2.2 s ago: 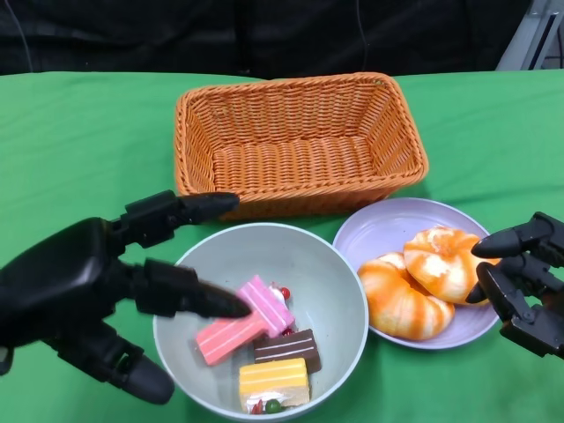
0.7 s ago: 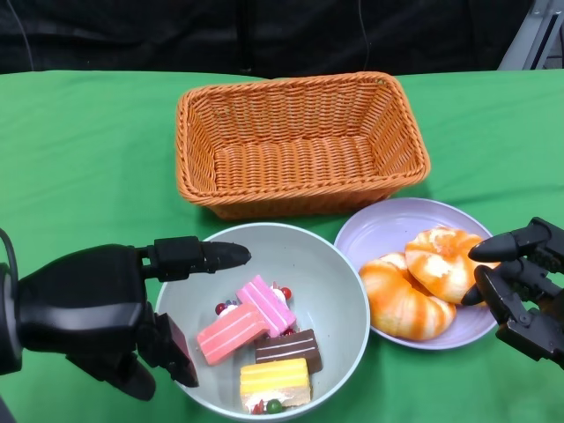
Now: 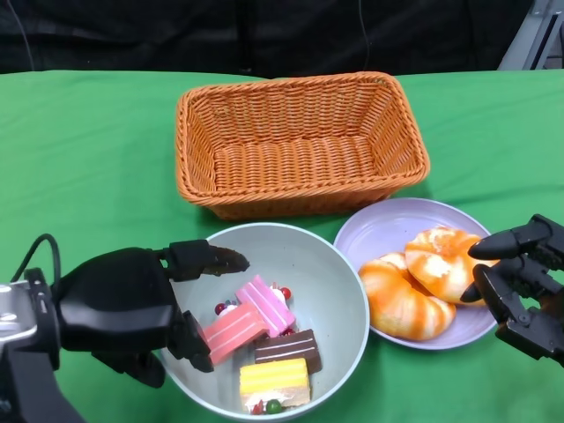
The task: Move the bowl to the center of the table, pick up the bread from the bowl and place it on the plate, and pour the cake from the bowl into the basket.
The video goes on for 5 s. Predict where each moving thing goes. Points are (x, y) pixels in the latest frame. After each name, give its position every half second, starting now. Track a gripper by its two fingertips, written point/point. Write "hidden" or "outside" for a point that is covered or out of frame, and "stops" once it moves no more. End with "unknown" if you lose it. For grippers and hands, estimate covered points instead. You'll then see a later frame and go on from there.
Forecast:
pale green bowl: (262, 323) (262, 323) (262, 323) (262, 323) (264, 322) (268, 320) (271, 319) (274, 315) (277, 310) (279, 302) (279, 283)
salmon striped cake slice: (232, 332) (232, 332) (232, 332) (232, 332) (234, 331) (237, 329) (239, 326) (240, 323) (241, 319) (242, 314) (244, 300)
bright pink cake slice: (267, 305) (267, 305) (267, 305) (267, 305) (269, 304) (271, 304) (273, 303) (273, 300) (272, 296) (272, 290) (274, 272)
chocolate cake slice: (287, 352) (287, 352) (287, 352) (287, 352) (288, 352) (289, 352) (291, 352) (292, 349) (294, 344) (296, 336) (302, 315)
yellow cake slice: (274, 386) (274, 386) (274, 386) (274, 386) (275, 385) (276, 384) (277, 384) (280, 378) (284, 372) (288, 362) (295, 340)
left gripper: (159, 382)/(209, 368) (143, 396)/(206, 369) (148, 394)/(207, 369) (154, 392)/(207, 369) (165, 388)/(205, 372) (178, 383)/(203, 375) (190, 378)/(201, 377) (194, 374)/(205, 372) (196, 371)/(212, 365) (198, 366)/(218, 356) (204, 356)/(221, 344)

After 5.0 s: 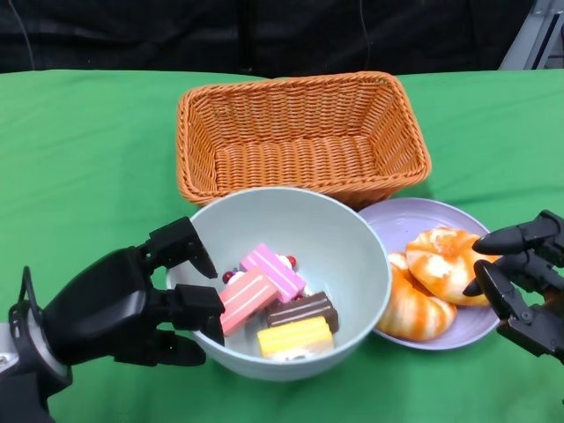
pale green bowl: (279, 283) (289, 254) (299, 237) (314, 207) (351, 170) (362, 134) (348, 105) (353, 89) (359, 73) (351, 56) (344, 39)
salmon striped cake slice: (244, 300) (257, 278) (267, 259) (281, 229) (313, 193) (326, 157) (317, 137) hidden hidden hidden hidden
bright pink cake slice: (274, 272) (286, 248) (291, 232) (303, 205) (338, 173) (353, 143) (345, 129) hidden hidden hidden hidden
chocolate cake slice: (302, 315) (321, 285) (327, 268) (339, 239) (373, 206) (393, 186) hidden hidden hidden hidden hidden
yellow cake slice: (295, 340) (314, 309) (324, 290) (339, 259) (373, 222) (394, 199) hidden hidden hidden hidden hidden
left gripper: (204, 356)/(221, 344) (220, 338)/(235, 317) (231, 318)/(251, 294) (246, 287)/(267, 261) (275, 248)/(292, 216) (300, 211)/(310, 170) (319, 181)/(316, 129) (338, 150)/(325, 98) (357, 120)/(333, 68) (349, 83)/(320, 47) (342, 46)/(306, 26)
right gripper: (478, 263)/(473, 247) (477, 264)/(472, 249) (474, 267)/(467, 253) (467, 272)/(458, 257) (465, 276)/(454, 262) (462, 280)/(451, 266) (460, 284)/(447, 272) (457, 289)/(444, 277) (454, 293)/(441, 282) stops

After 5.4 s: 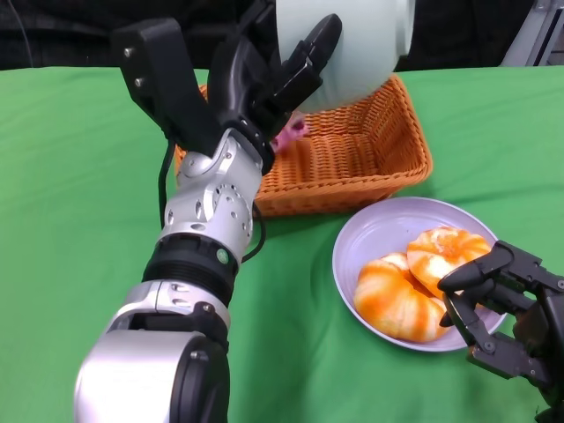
pale green bowl: (338, 26) (327, 29) (314, 42) (317, 40) (331, 25) (346, 11) (333, 29) (329, 50) (344, 81) (334, 128) (309, 199)
bright pink cake slice: (287, 132) (304, 146) (304, 148) (304, 148) (304, 148) (304, 148) (304, 148) (304, 148) hidden hidden hidden
left gripper: (336, 17)/(295, 9) (332, 20)/(294, 15) (327, 23)/(286, 28) (330, 26)/(287, 27) (339, 28)/(296, 14) (348, 29)/(304, 0) (323, 76)/(302, 27) (299, 120)/(299, 61) (272, 152)/(284, 121) (243, 203)/(259, 189) (214, 269)/(229, 262)

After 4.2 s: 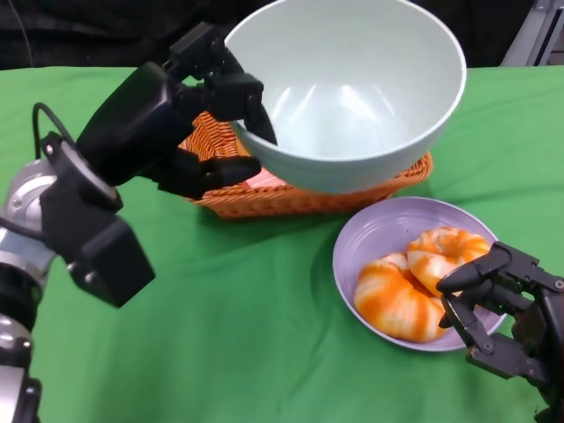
pale green bowl: (344, 92) (327, 152) (297, 231) (269, 302) (257, 330) (253, 322) (249, 321) (250, 321) (254, 321) (258, 321) (241, 322)
left gripper: (259, 165)/(275, 144) (233, 229)/(248, 219) (201, 296)/(216, 290) (173, 355)/(187, 352) (165, 369)/(174, 367) (168, 339)/(170, 347) (164, 310)/(168, 317) (161, 292)/(168, 283) (159, 282)/(171, 245) (158, 271)/(174, 208) (146, 246)/(142, 170)

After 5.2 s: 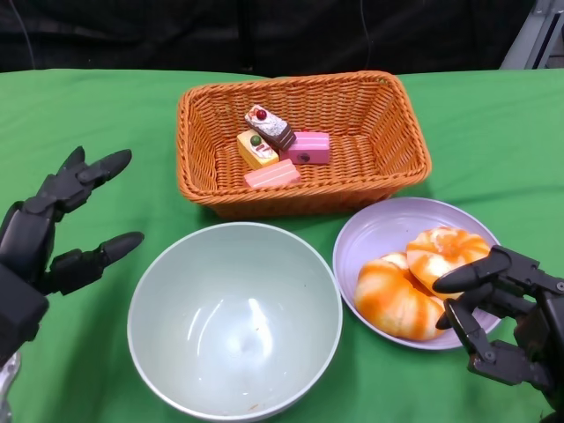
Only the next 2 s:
left gripper: (142, 236)/(130, 154) (170, 242)/(183, 207) (187, 278)/(197, 284) (193, 292)/(200, 298) (199, 305)/(202, 313)
right gripper: (449, 301)/(434, 286) (449, 300)/(434, 286) (436, 302)/(424, 288) (416, 315)/(407, 306) (397, 329)/(390, 323)

